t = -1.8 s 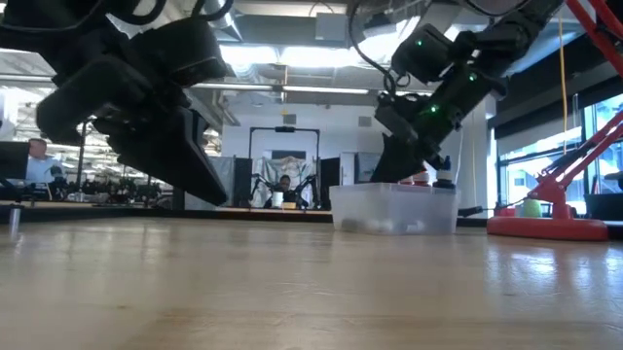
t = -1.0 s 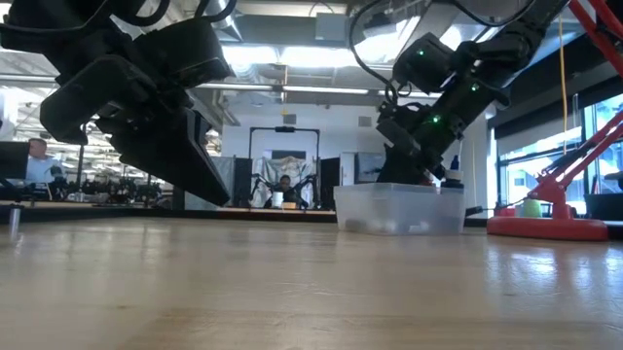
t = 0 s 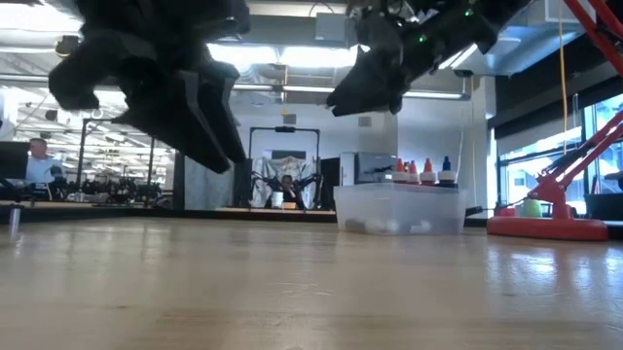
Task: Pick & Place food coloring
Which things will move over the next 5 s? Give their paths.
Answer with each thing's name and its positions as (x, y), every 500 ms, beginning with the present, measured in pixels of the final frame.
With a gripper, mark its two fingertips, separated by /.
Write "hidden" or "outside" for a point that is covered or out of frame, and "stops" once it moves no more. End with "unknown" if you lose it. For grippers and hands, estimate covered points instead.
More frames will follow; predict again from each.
small metal cylinder: hidden hidden hidden hidden hidden hidden hidden (363, 130) (361, 157) (359, 185) (358, 206)
robot's left gripper: (241, 161)/(225, 170) (218, 94)/(167, 52) (89, 145)/outside (27, 224)/outside outside (86, 178)/(58, 175) (306, 136)/(304, 136) (372, 127)/(373, 127) (364, 186)/(366, 187) stops
robot's right gripper: (327, 103)/(333, 113) (334, 74)/(336, 92) (349, 65)/(349, 86) (351, 60)/(351, 82) (351, 60)/(351, 82) (353, 48)/(354, 71) (403, 2)/(404, 26) outside/(423, 11) outside/(422, 17) stops

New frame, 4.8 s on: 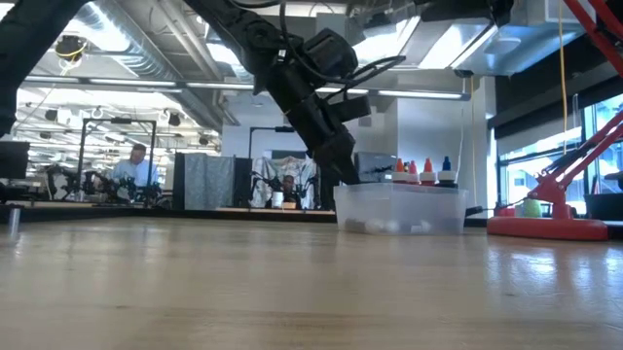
small metal cylinder: (358, 201) (358, 214) (357, 227) stops
robot's left gripper: (358, 186)/(360, 189) (359, 185)/(362, 188) (349, 140)/(354, 142) (208, 55)/(207, 33) outside/(19, 36) outside outside outside/(6, 98) outside outside/(0, 77) outside
robot's right gripper: (414, 2)/(421, 18) (414, 2)/(421, 18) (414, 2)/(421, 18) (416, 1)/(420, 18) (416, 4)/(417, 24) (408, 12)/(410, 32) stops

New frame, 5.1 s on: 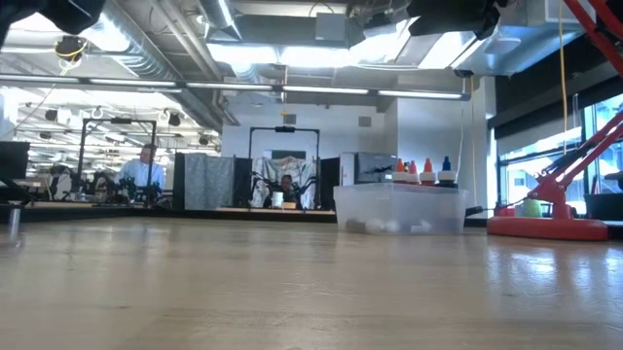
purple food coloring bottle: hidden hidden hidden (2, 166) (4, 169) (6, 169) (7, 169) (9, 169) (9, 169) (9, 169) (46, 169)
robot's left gripper: outside outside outside outside outside outside outside outside outside outside/(9, 136) (5, 139)/(12, 137)

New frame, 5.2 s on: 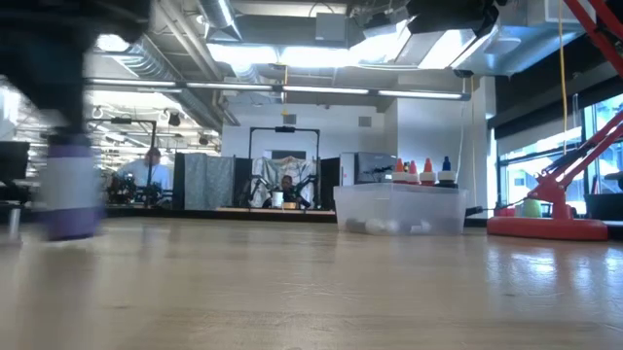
purple food coloring bottle: (70, 169) (287, 147) (317, 141) (319, 189) (327, 193) (331, 193) stops
robot's left gripper: (72, 140)/(80, 134) (276, 122)/(280, 112) (314, 121)/(313, 119) (318, 169)/(312, 170) (326, 170)/(321, 171) (327, 170)/(322, 171) (329, 162)/(322, 164) (293, 82)/(291, 70) (265, 79)/(264, 63) (266, 89)/(264, 74) (266, 89)/(264, 75)
robot's right gripper: (408, 11)/(409, 30) outside/(423, 10) (418, 6)/(426, 28) (411, 30)/(422, 49) (410, 42)/(422, 60) (410, 44)/(421, 62) (410, 47)/(421, 64) (378, 80)/(391, 91) (339, 131)/(352, 136) (322, 153)/(334, 158) (327, 161)/(335, 163)

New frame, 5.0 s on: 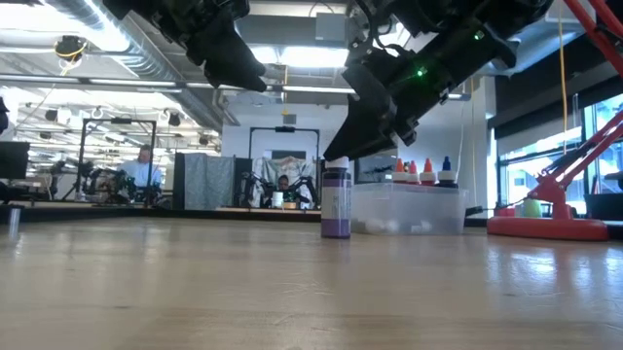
purple food coloring bottle: (336, 193) (338, 193) (338, 193) (338, 193) (346, 166) (378, 136) (409, 165) (409, 191) stops
robot's right gripper: (327, 161)/(335, 163) (328, 164)/(338, 168) (327, 163)/(337, 168) (328, 163)/(338, 167) (328, 156)/(338, 161) (383, 102)/(395, 107) (399, 144)/(411, 145) (398, 168)/(411, 167) (397, 169)/(411, 168) (400, 172)/(413, 172) (403, 170)/(416, 169)

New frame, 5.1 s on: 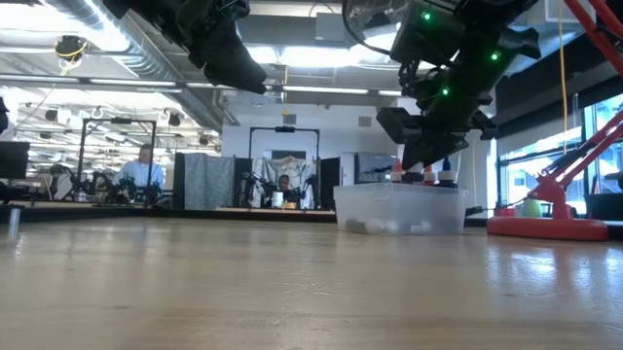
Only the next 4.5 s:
robot's left gripper: (266, 91)/(265, 80) (265, 93)/(266, 83) (264, 95)/(264, 85) (263, 95)/(263, 87) (263, 95)/(263, 87) (263, 95)/(264, 86) (254, 81)/(246, 60) (44, 108)/(50, 81) outside outside
robot's right gripper: (404, 169)/(416, 168) (409, 166)/(421, 165) (406, 176)/(419, 175) (404, 176)/(419, 174) (399, 164)/(422, 160) (348, 112)/(369, 114) (372, 118)/(378, 122) (374, 139)/(380, 139) (349, 129)/(356, 134) (342, 121)/(349, 128)

